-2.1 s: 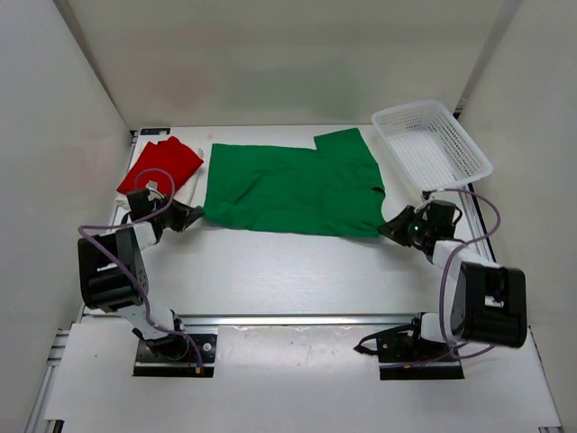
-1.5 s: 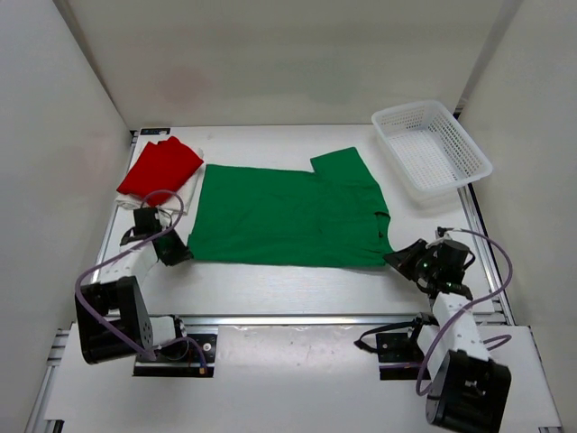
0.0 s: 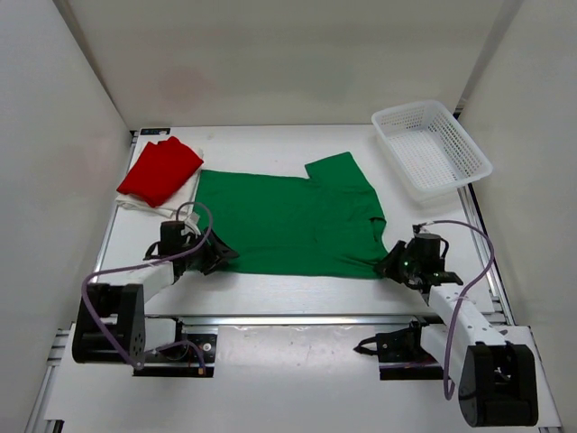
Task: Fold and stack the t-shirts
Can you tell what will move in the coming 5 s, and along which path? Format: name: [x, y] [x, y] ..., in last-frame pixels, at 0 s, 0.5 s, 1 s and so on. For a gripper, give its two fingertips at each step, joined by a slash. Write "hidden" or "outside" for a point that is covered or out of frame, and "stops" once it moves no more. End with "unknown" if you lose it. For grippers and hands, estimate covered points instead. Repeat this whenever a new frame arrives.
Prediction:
green t-shirt: [294, 222] [291, 229] [287, 239] [287, 240] [294, 242] [299, 243] [301, 244] [301, 239] stops
robot's left gripper: [228, 264]/[239, 254] [250, 262]/[260, 257] [246, 282]/[258, 276] [216, 209]/[222, 204] [215, 205]/[224, 199] [193, 196]/[204, 188] [198, 198]/[207, 193] [203, 196]/[203, 196] [209, 170]/[209, 170] [210, 174]/[210, 174] [211, 176]/[211, 176]
robot's right gripper: [375, 265]/[376, 266] [334, 263]/[334, 263] [344, 277]/[344, 277] [334, 253]/[334, 253] [351, 268]/[351, 268] [370, 266]/[371, 267] [354, 261]/[356, 261] [353, 211]/[358, 213] [348, 168]/[359, 170] [352, 152]/[360, 153] [352, 157]/[357, 158]

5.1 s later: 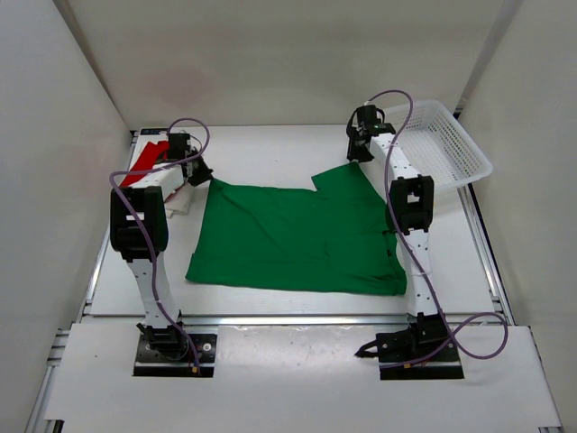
green t-shirt: [300, 235] [300, 235] [300, 236] [298, 240] [298, 248] [298, 252] stops
robot's left gripper: [211, 176]/[211, 176] [212, 177]/[212, 177] [206, 186]/[206, 186] [208, 181]/[208, 181] [193, 202]/[193, 202] [197, 227]/[200, 225] [211, 214]/[220, 207] [269, 250]/[276, 249] [277, 259]/[283, 258] [277, 261]/[283, 260] [277, 255]/[283, 254]
robot's right gripper: [351, 158]/[357, 159] [354, 160]/[354, 160] [359, 157]/[359, 157] [376, 195]/[376, 195] [390, 214]/[390, 214] [387, 250]/[387, 250] [380, 247]/[385, 249] [347, 234]/[353, 234] [343, 234]/[351, 234] [345, 236]/[345, 236] [334, 253]/[334, 253]

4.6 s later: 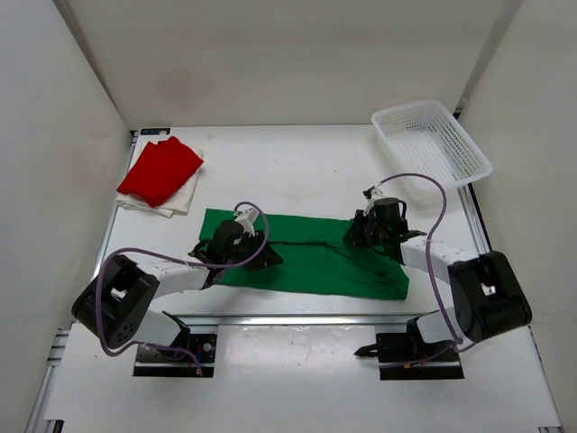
green t-shirt: [298, 254] [298, 254] [297, 251] [288, 233] [274, 208] [275, 209] [292, 215] [309, 222] [315, 225] [315, 225] [315, 236]
robot's left gripper: [277, 261]/[283, 260] [277, 254]/[283, 253] [273, 232]/[279, 230] [282, 246]/[282, 246] [266, 254]/[267, 254] [250, 241]/[251, 241] [251, 242]/[251, 242] [269, 259]/[271, 259] [254, 283]/[264, 284] [264, 292]/[275, 293] [261, 300]/[261, 300]
robot's right gripper: [344, 237]/[344, 237] [334, 256]/[334, 256] [355, 242]/[355, 242] [335, 207]/[335, 207] [301, 152]/[303, 152] [300, 238]/[303, 237] [269, 250]/[270, 250] [337, 248]/[339, 249] [348, 289]/[354, 290] [348, 306]/[350, 306] [340, 322]/[340, 322]

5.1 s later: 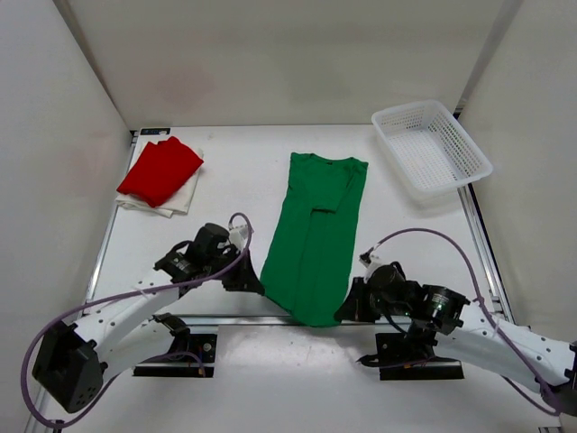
green t-shirt: [316, 239] [319, 218] [320, 212] [321, 211] [318, 212] [309, 221] stops
robot's left gripper: [263, 289]/[263, 289] [273, 226]/[273, 226] [278, 206]/[279, 205] [276, 211]/[284, 207] [276, 250]/[282, 248] [268, 263]/[274, 261] [264, 256]/[270, 253] [264, 265]/[270, 262] [255, 258]/[263, 255] [253, 269]/[264, 266] [257, 268]/[264, 267]
robot's right gripper: [337, 315]/[337, 315] [360, 244]/[360, 244] [361, 219]/[361, 219] [361, 206]/[362, 206] [313, 233]/[313, 233] [316, 198]/[316, 198] [292, 235]/[292, 235] [297, 218]/[297, 218] [308, 214]/[308, 214] [330, 232]/[332, 233] [340, 269]/[349, 270]

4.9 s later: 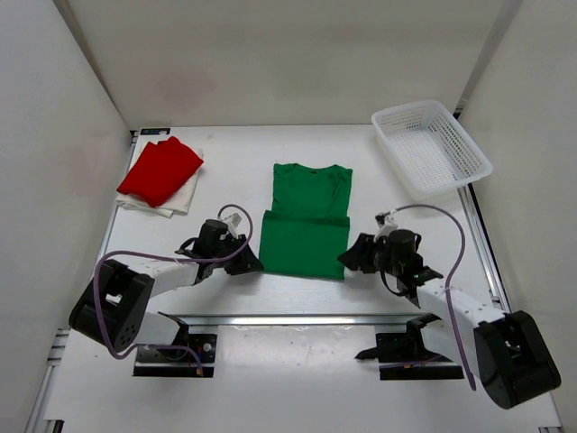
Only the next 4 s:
green t-shirt: [307, 222] [306, 223] [300, 239] [305, 221] [304, 199] [303, 198] [313, 195] [274, 172] [188, 163]
robot's left gripper: [257, 268]/[263, 266] [260, 268]/[261, 268] [249, 280]/[249, 280] [261, 208]/[261, 208] [254, 177]/[261, 172] [249, 209]/[266, 197] [288, 203]/[288, 203] [231, 125]/[231, 125] [154, 213]/[156, 188]
robot's right gripper: [339, 257]/[347, 258] [339, 277]/[341, 278] [334, 297]/[334, 297] [353, 210]/[353, 210] [342, 160]/[345, 161] [334, 181]/[344, 183] [336, 217]/[345, 218] [340, 232]/[349, 233] [326, 249]/[336, 249]

